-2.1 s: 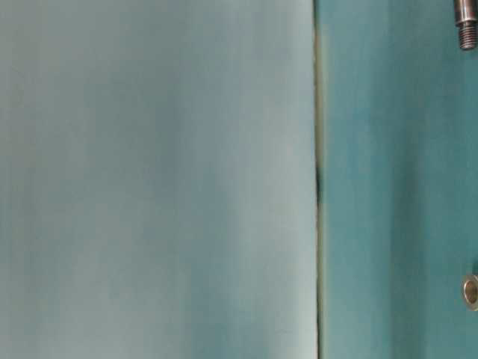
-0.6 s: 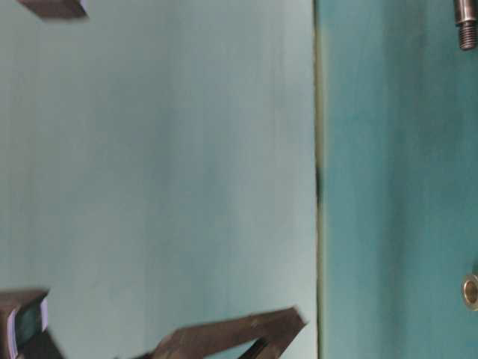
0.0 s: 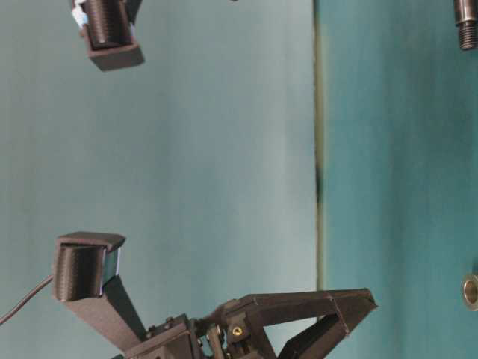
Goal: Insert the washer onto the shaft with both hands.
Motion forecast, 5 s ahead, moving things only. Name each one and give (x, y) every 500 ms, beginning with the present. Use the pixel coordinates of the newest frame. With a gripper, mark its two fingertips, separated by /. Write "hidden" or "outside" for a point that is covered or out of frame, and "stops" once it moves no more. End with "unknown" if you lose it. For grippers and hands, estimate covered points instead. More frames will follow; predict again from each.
left gripper: (376, 305)/(369, 293) (391, 312)/(374, 298) (420, 316)/(385, 297) (445, 306)/(406, 288) (464, 302)/(434, 286) (477, 298)/(455, 284) (477, 299)/(460, 284) (477, 299)/(460, 285) (477, 299)/(460, 285) (477, 295)/(462, 285) (477, 292)/(464, 284)
right gripper: outside outside (408, 0)/(383, 4) (429, 0)/(398, 7) (451, 0)/(419, 9) (467, 0)/(436, 10) (471, 0)/(441, 8) (473, 0)/(444, 3) (474, 0)/(448, 1) (473, 0)/(453, 0) (472, 0)/(457, 0)

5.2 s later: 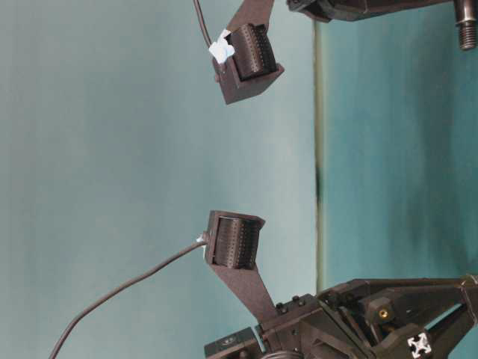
threaded metal shaft: (465, 6) (465, 6) (464, 7) (457, 11) (459, 10) (460, 9) (434, 14) (402, 21) (377, 31) (375, 48) (380, 65)
silver metal washer: (471, 292) (472, 292) (472, 293) (472, 294) (472, 296) (472, 299) (432, 283) (380, 262) (337, 242) (310, 220) (302, 187)
left gripper: (477, 290)/(465, 284) (477, 291)/(465, 285) (477, 293)/(466, 286) (477, 294)/(466, 287) (477, 296)/(466, 289) (477, 298)/(466, 291) (438, 283)/(427, 277) (388, 262)/(378, 257) (346, 243)/(336, 239) (318, 219)/(309, 217) (311, 185)/(302, 184)
right gripper: (472, 0)/(459, 0) (472, 0)/(459, 0) (472, 0)/(459, 1) (471, 0)/(456, 4) (471, 0)/(456, 4) (471, 0)/(457, 3) (448, 5)/(434, 7) (418, 11)/(405, 13) (395, 22)/(383, 23) (393, 40)/(381, 40) (400, 57)/(387, 56)

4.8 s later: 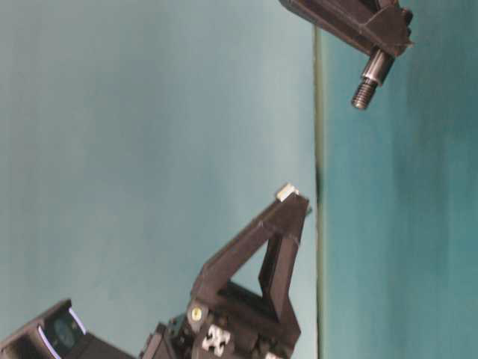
threaded metal shaft: (383, 59) (375, 73) (370, 82) (365, 90) (362, 96) (359, 101) (358, 102) (358, 102) (359, 102) (362, 101) (363, 103)
silver metal washer: (294, 200) (316, 166) (324, 153) (333, 139) (338, 128) (341, 117) (344, 111) (348, 108) (353, 106) (360, 108) (361, 111)
left gripper: (302, 198)/(293, 197) (325, 164)/(316, 164) (333, 149)/(324, 150) (341, 134)/(332, 136) (347, 121)/(338, 124) (350, 109)/(341, 113) (354, 103)/(345, 107) (358, 101)/(348, 105) (363, 99)/(352, 102) (366, 109)/(348, 109) (334, 176)/(310, 177)
right gripper: (403, 51)/(390, 51) (395, 67)/(383, 65) (389, 76)/(378, 73) (383, 85)/(372, 82) (379, 92)/(368, 88) (376, 96)/(365, 92) (375, 98)/(365, 93) (376, 98)/(365, 93) (377, 98)/(366, 93) (382, 96)/(370, 92) (382, 96)/(370, 92)

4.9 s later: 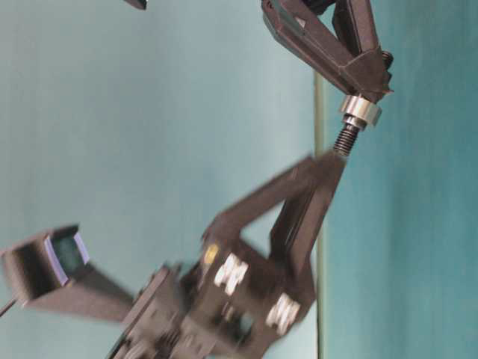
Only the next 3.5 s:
threaded metal shaft: (363, 102) (364, 103) (359, 106) (354, 109) (350, 112) stops
silver metal washer: (361, 111) (361, 111) (356, 114) (351, 117) stops
left gripper: (340, 153)/(314, 159) (309, 283)/(290, 265) (304, 301)/(285, 281) (300, 320)/(281, 297) (296, 335)/(277, 310) stops
right gripper: (382, 96)/(370, 92) (382, 96)/(370, 92) (376, 100)/(365, 95) (370, 103)/(359, 98) (365, 105)/(355, 101) stops

